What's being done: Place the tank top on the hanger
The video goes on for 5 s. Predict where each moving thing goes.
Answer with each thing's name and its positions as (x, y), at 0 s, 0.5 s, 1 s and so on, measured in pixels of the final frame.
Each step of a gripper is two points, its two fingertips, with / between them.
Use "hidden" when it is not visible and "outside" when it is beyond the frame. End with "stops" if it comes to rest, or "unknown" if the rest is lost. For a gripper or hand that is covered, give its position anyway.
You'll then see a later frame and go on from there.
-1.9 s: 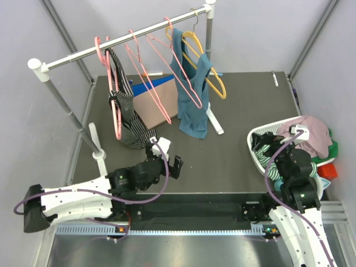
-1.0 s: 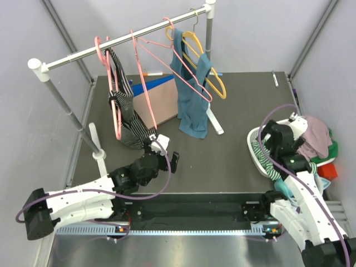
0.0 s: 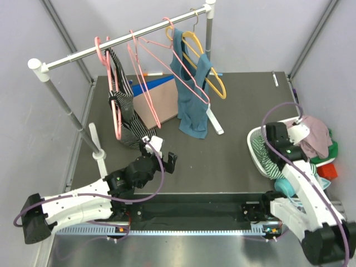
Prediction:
green and white striped tank top: (278, 159) (260, 109) (242, 133) (210, 156) (198, 162) (196, 163) (193, 149) (211, 146) (212, 147) stops
robot's left gripper: (158, 147)/(176, 155) (158, 148)/(176, 155) (161, 149)/(179, 158) (167, 153)/(184, 163) (164, 161)/(181, 167) (171, 161)/(175, 162) (167, 146)/(167, 146) (171, 149)/(188, 158) (148, 156)/(167, 158) (138, 157)/(157, 155) (137, 158)/(155, 155)
robot's right gripper: (274, 145)/(274, 145) (274, 106)/(274, 107) (248, 126)/(249, 126) (203, 141)/(211, 139) (213, 150)/(227, 150) (214, 162)/(224, 163) (221, 140)/(222, 140) (243, 122)/(252, 124) (209, 150)/(222, 145) (163, 173)/(172, 165) (158, 173)/(164, 167)

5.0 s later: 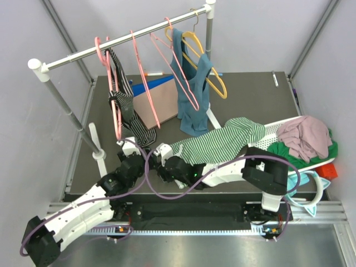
green and white striped tank top: (214, 147) (214, 147) (216, 144) (216, 147) (215, 146) (203, 149) (199, 150) stops
robot's left gripper: (137, 158)/(155, 155) (136, 159)/(154, 157) (146, 159)/(163, 159) (159, 160)/(174, 160) (171, 154)/(171, 154) (148, 138)/(148, 138) (148, 154)/(163, 154) stops
robot's right gripper: (158, 173)/(164, 167) (162, 171)/(162, 171) (198, 149)/(198, 149) (226, 162)/(226, 162) (224, 161)/(224, 161) (223, 142)/(223, 142) (212, 154)/(227, 153) (204, 141)/(218, 133) (177, 104)/(194, 96) (167, 89)/(183, 84) (176, 80)/(176, 80)

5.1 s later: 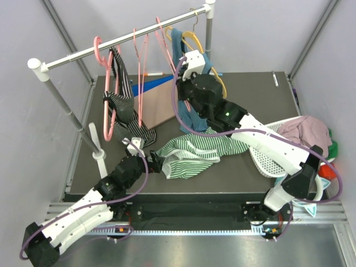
thin pink hanger: (172, 66) (179, 67) (193, 99) (207, 134) (209, 141) (208, 142) (201, 152) (198, 159) (193, 164) (190, 163) (190, 162)
robot's left gripper: (147, 155)/(163, 157) (147, 155)/(163, 157) (146, 155)/(162, 156) (147, 156)/(160, 158) (149, 160)/(161, 162) (153, 164)/(157, 165) (154, 159)/(154, 159) (151, 149)/(151, 149) (149, 146)/(149, 146) (153, 145)/(153, 145) (165, 149)/(165, 149)
robot's right gripper: (176, 79)/(176, 79) (182, 77)/(182, 77) (199, 110)/(200, 109) (218, 145)/(218, 145) (220, 151)/(220, 150) (219, 152)/(219, 151) (215, 162)/(215, 162) (214, 168)/(214, 168) (209, 174)/(209, 173) (205, 172)/(205, 171) (203, 170)/(203, 170)

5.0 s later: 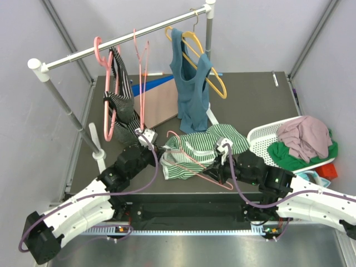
green and white striped tank top: (202, 150) (202, 150) (202, 150) (202, 150) (202, 150) (202, 150) (202, 150) (202, 150) (200, 151) (196, 152) (194, 153)
thin pink hanger: (190, 162) (192, 159) (191, 157) (190, 155) (188, 157) (184, 159) (181, 161) (181, 164) (178, 166) (172, 165) (170, 165)
robot's left gripper: (165, 149)/(165, 149) (163, 147)/(163, 147) (159, 146)/(160, 146) (157, 140)/(171, 147) (164, 137)/(179, 148) (171, 134)/(184, 146) (176, 137)/(184, 143) (182, 144)/(182, 144) (177, 148)/(177, 148) (169, 147)/(169, 147) (167, 147)/(167, 147)
robot's right gripper: (203, 170)/(203, 170) (206, 166)/(206, 166) (207, 164)/(207, 164) (204, 164)/(204, 164) (201, 166)/(201, 166) (198, 167)/(198, 167) (196, 168)/(196, 168) (196, 171)/(196, 171) (194, 172)/(194, 172) (193, 169)/(204, 159) (208, 155)/(221, 153)

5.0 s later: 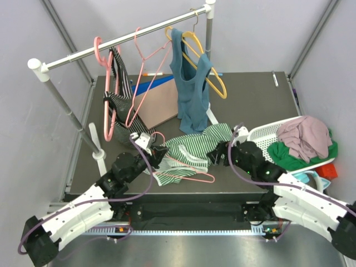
thin pink hanger: (170, 165) (169, 165) (169, 165) (165, 161) (162, 160) (162, 160) (162, 160) (162, 160) (160, 159) stops
robot's left gripper: (167, 147)/(167, 147) (166, 147)/(166, 147) (166, 147)/(166, 147) (161, 144)/(161, 144) (156, 143)/(157, 143) (157, 144)/(157, 144) (157, 144)/(157, 144) (157, 144)/(157, 144) (155, 143)/(155, 143) stops
robot's right gripper: (208, 153)/(221, 151) (201, 165)/(210, 163) (201, 166)/(202, 166) (207, 164)/(208, 164) (216, 167)/(217, 167) (217, 160)/(217, 160) (216, 157)/(216, 157) (204, 161)/(204, 161) (203, 165)/(203, 165) (209, 166)/(209, 166) (205, 171)/(206, 171)

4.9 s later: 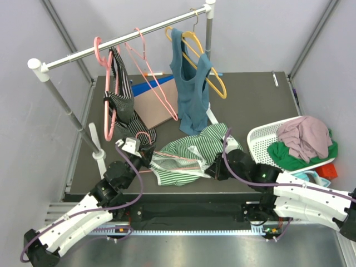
robot's left gripper: (154, 144)/(154, 144) (153, 144)/(154, 144) (153, 144)/(154, 144) (153, 144)/(153, 144) (153, 144)/(154, 144) (153, 144)/(153, 144) (153, 144)/(153, 144) (153, 144)/(153, 144) (153, 145)/(153, 145) (155, 145)/(155, 145) (160, 149)/(160, 149)
robot's right gripper: (206, 171)/(206, 171) (200, 171)/(207, 170) (206, 160)/(215, 159) (205, 163)/(211, 162) (209, 161)/(209, 161) (212, 162)/(212, 162) (204, 165)/(204, 165) (195, 167)/(195, 167) (186, 162)/(186, 161) (182, 173)/(182, 173) (191, 179)/(202, 168)

